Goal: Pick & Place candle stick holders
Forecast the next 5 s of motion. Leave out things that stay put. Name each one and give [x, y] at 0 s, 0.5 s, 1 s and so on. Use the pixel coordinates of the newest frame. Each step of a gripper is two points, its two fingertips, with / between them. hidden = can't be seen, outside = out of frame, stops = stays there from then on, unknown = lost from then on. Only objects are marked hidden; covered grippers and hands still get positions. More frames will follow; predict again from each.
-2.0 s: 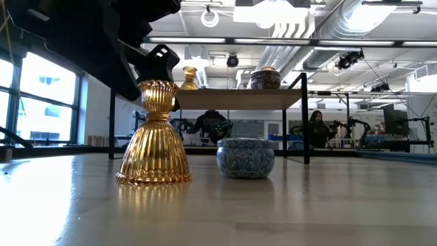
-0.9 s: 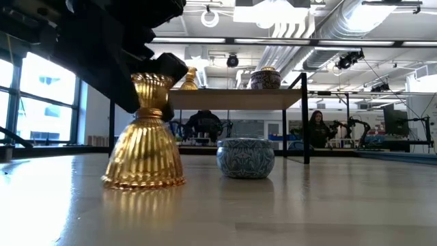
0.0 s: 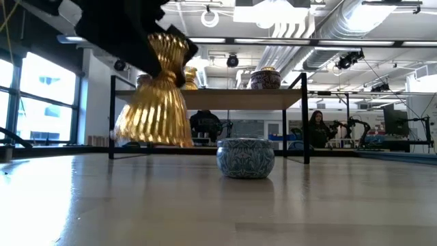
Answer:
gold ribbed glass candlestick holder: [156, 93] [198, 1] hidden [221, 14] [224, 46] [225, 68] [224, 74] [226, 76] [229, 80] stops
robot's left gripper: [180, 82]/[159, 72] outside outside [222, 6]/[223, 0] [225, 52]/[227, 47] [227, 62]/[228, 58] [227, 69]/[228, 64] [230, 70]/[231, 66] [232, 80]/[232, 77] stops

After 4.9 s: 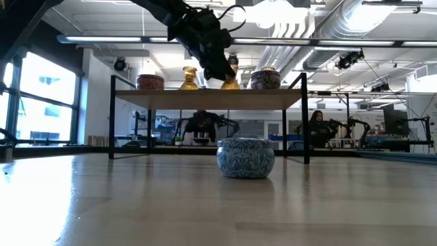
robot's left gripper: [232, 80]/[233, 75] [234, 79]/[235, 70] [232, 84]/[234, 77] [230, 18]/[232, 12] outside outside outside outside outside outside outside
robot's right gripper: outside outside outside outside outside outside outside outside outside outside [259, 23]/[251, 64]

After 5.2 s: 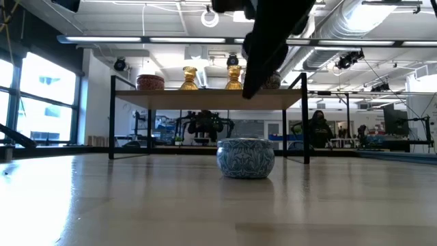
blue patterned candle tin: [246, 158] [246, 158] [246, 158] [246, 158] [246, 158] [245, 158] [245, 158] [247, 157] [248, 157] [195, 142] [154, 106]
robot's left gripper: outside outside outside outside outside outside outside outside [85, 3]/outside [83, 3]/outside [79, 2]/outside
robot's right gripper: [255, 65]/[249, 93] [249, 125]/[245, 135] [248, 145]/[244, 149] [251, 180]/[248, 173] [241, 179]/[247, 173] [237, 178]/[250, 175] [229, 177]/[246, 173] [230, 177]/[246, 174] [235, 177]/[247, 174] [173, 155]/[193, 164] [117, 102]/[139, 122]

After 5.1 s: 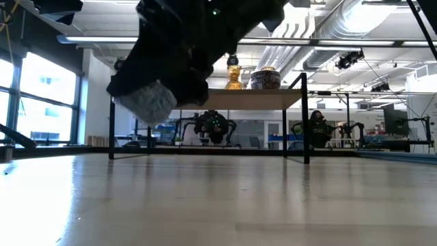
blue patterned candle tin: [147, 98] [172, 48] [195, 20] [206, 69] [208, 81] stops
robot's left gripper: [79, 2]/outside [75, 1]/outside [67, 3]/outside [67, 8]/outside [64, 8]/outside [64, 8]/outside outside outside outside outside outside
robot's right gripper: [115, 93]/[136, 114] outside/[153, 20] [184, 19]/[193, 28] [195, 77]/[204, 80] [196, 81]/[208, 86] [195, 76]/[207, 77] [196, 7]/[207, 15] outside outside outside outside

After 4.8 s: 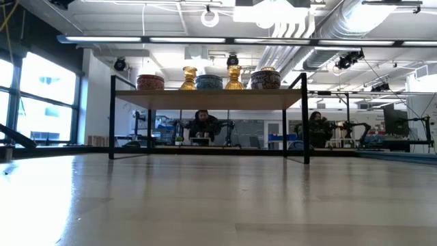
robot's left gripper: outside [87, 16]/outside [76, 24]/outside [68, 55]/[15, 31] [28, 34]/outside [29, 34]/outside [35, 37]/outside [36, 37]/outside [39, 38]/outside [47, 39]/outside [17, 12]/outside
robot's right gripper: outside outside outside outside/[369, 9] [370, 19]/[357, 44] [369, 11]/[345, 36] [352, 19]/[344, 30] [354, 28]/[351, 31] [360, 29]/[360, 29] [354, 47]/[354, 47] [346, 51]/[346, 51]

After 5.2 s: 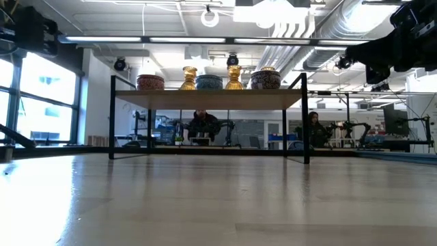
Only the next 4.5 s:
robot's left gripper: [26, 19]/outside [90, 43]/[44, 23] [114, 60]/[96, 48] [118, 54]/[110, 42] [116, 72]/[106, 64] [117, 70]/[107, 62] [118, 60]/[110, 42] [116, 78]/[113, 58] [115, 72]/[114, 65] [113, 69]/[113, 69]
robot's right gripper: [345, 52]/[345, 52] [341, 60]/[341, 61] stops

